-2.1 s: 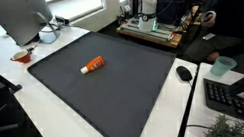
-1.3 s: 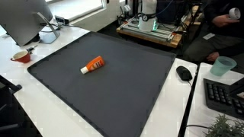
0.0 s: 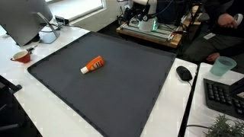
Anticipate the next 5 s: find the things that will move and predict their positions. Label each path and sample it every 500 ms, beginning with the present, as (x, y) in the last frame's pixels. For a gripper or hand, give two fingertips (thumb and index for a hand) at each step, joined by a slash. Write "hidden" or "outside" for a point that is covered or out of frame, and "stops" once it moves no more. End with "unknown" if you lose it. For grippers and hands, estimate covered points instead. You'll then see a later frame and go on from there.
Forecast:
hand on the right: (234, 20)/(236, 27) (236, 21)/(238, 27) (228, 18)/(230, 24) (219, 15)/(222, 21) (229, 10)/(225, 17) (232, 14)/(232, 19) (230, 14)/(226, 20) (235, 14)/(231, 22) (233, 22)/(231, 30) (228, 25)/(224, 32) (223, 21)/(218, 30)
gripper: (127, 24)/(139, 21) (129, 32)/(138, 27) (127, 33)/(134, 28) (125, 39)/(128, 31) (127, 46)/(126, 38) (129, 47)/(125, 40) (125, 46)/(118, 40) (119, 47)/(115, 42) (116, 50)/(110, 45) (114, 58)/(109, 53) (113, 59)/(109, 54)

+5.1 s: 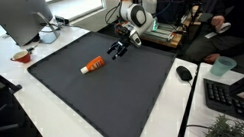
hand on the right: (223, 21)/(218, 29) (218, 26)/(213, 35) (216, 28)/(211, 36) (214, 29)/(210, 37) (215, 29)/(211, 37) (214, 29)/(209, 37) (219, 27)/(216, 35) (220, 28)/(217, 35) (220, 28)/(216, 36) (221, 26)/(218, 33) (221, 21)/(218, 28)
gripper: (113, 59)/(108, 54) (108, 57)/(103, 51) (107, 61)/(102, 54) (105, 63)/(101, 56) (107, 65)/(102, 58) (105, 65)/(101, 58) (105, 65)/(101, 58) (104, 66)/(100, 59) (102, 66)/(98, 60) (99, 66)/(97, 63) (101, 67)/(99, 63)

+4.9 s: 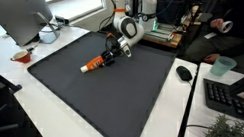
orange bottle with white cap: (93, 64) (97, 64) (95, 55) (93, 49) (93, 50) (93, 52) stops
hand on the right: (222, 23)/(220, 30) (217, 15)/(214, 22) (216, 11)/(212, 18) (215, 9)/(210, 16) (216, 13)/(210, 20) (216, 16)/(209, 24) (216, 18)/(209, 26) (216, 16)/(208, 24) (215, 16)/(208, 24) (217, 17)/(210, 25) (220, 22)/(214, 30)
gripper: (100, 67)/(98, 63) (104, 67)/(101, 63) (103, 59)/(100, 56) (100, 49)/(98, 46) (100, 49)/(98, 46) (100, 53)/(97, 50) (101, 57)/(98, 54) stops

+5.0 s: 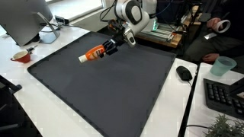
orange bottle with white cap: (93, 53) (93, 54) (94, 58) (94, 61) (95, 65) (94, 66) (94, 67) (95, 67) (96, 68) (98, 73) (97, 71)
hand on the right: (220, 22)/(214, 30) (216, 27)/(211, 34) (213, 29)/(209, 37) (212, 31)/(208, 38) (211, 32)/(207, 39) (210, 32)/(206, 39) (211, 32)/(207, 39) (214, 30)/(209, 37) (218, 24)/(212, 32) (225, 9)/(217, 16) outside
gripper: (101, 57)/(98, 54) (100, 57)/(98, 54) (102, 61)/(100, 58) (100, 64)/(98, 60) (101, 67)/(99, 64) (101, 68)/(99, 65) (103, 69)/(99, 62) (103, 69)/(99, 62) (106, 70)/(101, 62) (114, 68)/(108, 61) (126, 53)/(120, 49)

